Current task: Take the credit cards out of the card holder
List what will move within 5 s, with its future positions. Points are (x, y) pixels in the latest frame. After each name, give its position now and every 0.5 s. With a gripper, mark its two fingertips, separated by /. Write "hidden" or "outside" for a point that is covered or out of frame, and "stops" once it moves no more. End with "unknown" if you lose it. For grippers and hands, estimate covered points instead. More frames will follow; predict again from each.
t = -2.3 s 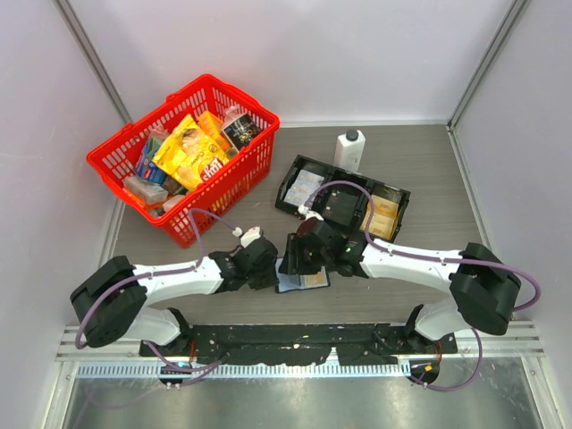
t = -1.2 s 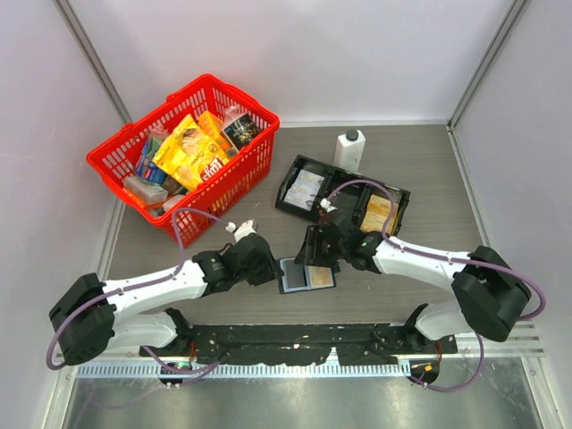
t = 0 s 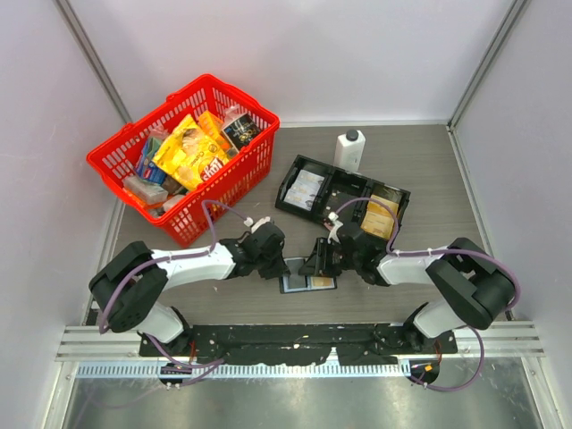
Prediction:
black credit card: (296, 273) (295, 273) (296, 273) (299, 272) (310, 269) (321, 259) (330, 231) (334, 204) hidden hidden hidden
robot's left gripper: (288, 273)/(288, 273) (288, 273)/(288, 273) (287, 273)/(287, 273) (289, 273)/(289, 273) (289, 273)/(289, 273) (284, 274)/(285, 274) (251, 239)/(277, 227) (206, 232)/(237, 231) (180, 244)/(212, 240) (191, 246)/(222, 243) (203, 245)/(234, 243)
robot's right gripper: (299, 273)/(305, 274) (300, 272)/(303, 273) (302, 271)/(302, 271) (307, 270)/(307, 270) (315, 269)/(315, 269) (329, 262)/(329, 262) (337, 230)/(337, 230) (340, 208)/(340, 208) (339, 201)/(339, 201) (337, 209)/(338, 208) (330, 201)/(348, 184)

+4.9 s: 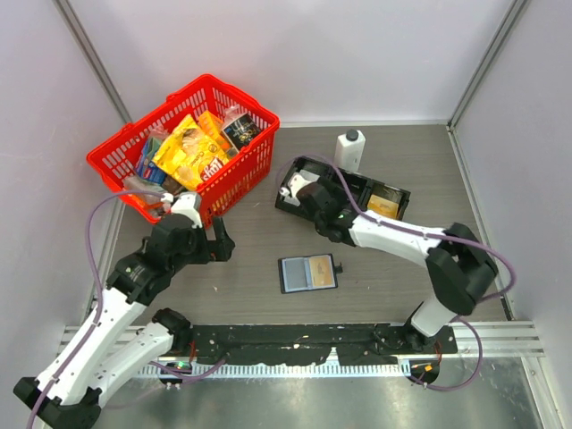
robot's left gripper: (202, 244)/(233, 243) (212, 248)/(241, 245) (251, 265)/(279, 265) (271, 269)/(293, 267) (278, 268)/(298, 267) (285, 266)/(303, 265) (286, 264)/(305, 264) (289, 267)/(307, 267) (303, 268)/(320, 267) (299, 257)/(321, 255) (283, 262)/(307, 260)
robot's right gripper: (330, 207)/(343, 191) (339, 195)/(364, 187) (324, 231)/(344, 226) (322, 266)/(329, 265) (320, 269)/(327, 270) (320, 266)/(326, 267) (327, 270)/(334, 270) stops

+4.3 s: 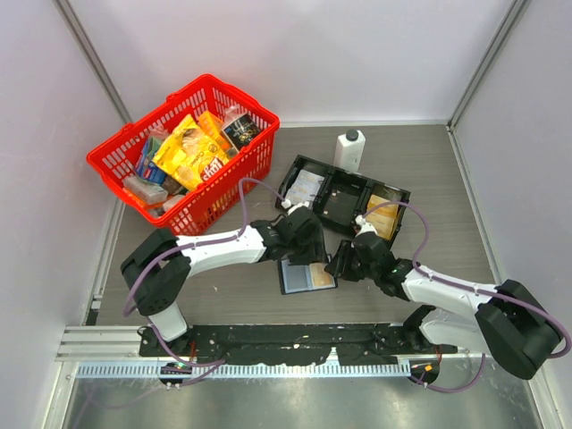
robot's left gripper: (310, 262)/(327, 260) (285, 261)/(308, 259) (282, 266)/(306, 264) (288, 269)/(311, 267) (298, 267)/(320, 265) (311, 264)/(333, 261) (299, 249)/(320, 246) (270, 270)/(286, 267) (269, 275)/(285, 272) (275, 274)/(286, 272) (279, 274)/(284, 273)
robot's right gripper: (326, 269)/(333, 270) (324, 268)/(332, 270) (323, 268)/(330, 269) (323, 268)/(330, 269) (322, 267)/(330, 269) (334, 263)/(342, 265) (329, 259)/(338, 261) (306, 262)/(313, 263) (301, 266)/(306, 267) (298, 266)/(302, 267) (298, 267)/(302, 268)

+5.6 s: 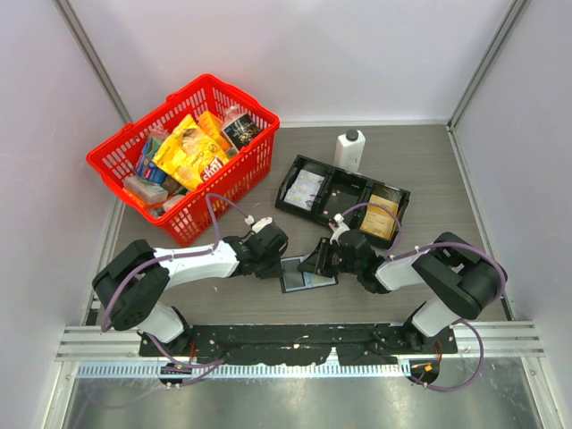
black card holder with clear sleeves: (308, 272) (311, 274) (311, 274) (312, 273) (315, 271) (317, 271) (318, 272) (317, 276) (319, 278) (324, 278) (327, 277)
black credit card: (293, 273) (296, 274) (297, 274) (298, 274) (301, 272) (303, 272) (305, 273) (303, 275) (306, 275) (312, 275) (314, 274)
robot's left gripper: (280, 274)/(281, 274) (282, 274)/(282, 274) (282, 274)/(283, 274) (277, 276)/(282, 275) (280, 273)/(289, 272) (288, 269)/(294, 268) (289, 270)/(291, 269) (291, 270)/(291, 270) (292, 269)/(292, 269) (292, 269)/(292, 269) (299, 267)/(300, 267)
robot's right gripper: (298, 268)/(301, 268) (305, 269)/(305, 269) (306, 268)/(310, 268) (304, 265)/(310, 266) (310, 262)/(315, 264) (310, 264)/(314, 265) (309, 266)/(313, 267) (311, 270)/(312, 270) (316, 270)/(316, 270) (325, 271)/(325, 271) (323, 271)/(323, 271)

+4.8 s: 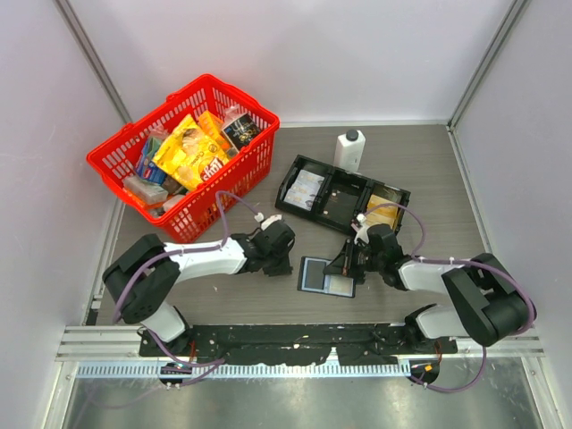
robot's left gripper: (290, 271)/(290, 271) (310, 264)/(310, 264) (302, 270)/(302, 270) (302, 270)/(302, 270) (301, 270)/(301, 270) (301, 270)/(301, 270) (301, 270)/(301, 270) (301, 270)/(301, 270) (299, 270)/(299, 270) (311, 268)/(311, 268) (313, 269)/(313, 269)
robot's right gripper: (325, 271)/(325, 271) (322, 271)/(322, 271) (319, 268)/(323, 270) (315, 267)/(318, 268) (310, 270)/(314, 272) (317, 269)/(319, 270) (323, 271)/(324, 272) (329, 272)/(329, 272) stops

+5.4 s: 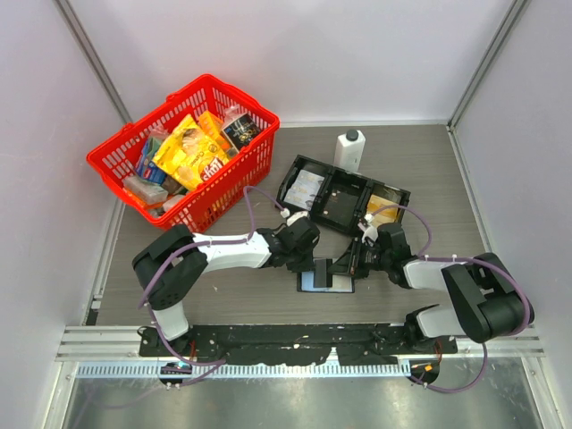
black card holder with clear sleeves: (325, 275) (325, 275) (325, 275) (325, 274) (325, 274) (325, 274) (325, 274) (325, 274) (325, 274) (316, 274) (305, 274)
black credit card: (324, 273) (332, 273) (335, 246) (335, 220) hidden hidden (342, 205) stops
robot's left gripper: (313, 269)/(313, 269) (314, 269)/(314, 269) (295, 259)/(302, 258) (221, 218)/(249, 207) (181, 227)/(213, 218) (171, 229)/(204, 222) (170, 229)/(203, 222) (175, 229)/(207, 223) (195, 231)/(227, 227) (238, 247)/(267, 249) (251, 258)/(275, 258)
robot's right gripper: (329, 270)/(330, 270) (337, 268)/(337, 268) (346, 246)/(346, 246) (337, 213)/(337, 213) (344, 199)/(344, 199) (335, 203)/(335, 203) (329, 213)/(332, 206) (314, 215)/(327, 202) (326, 255)/(345, 251) (336, 266)/(351, 267) (316, 261)/(326, 261)

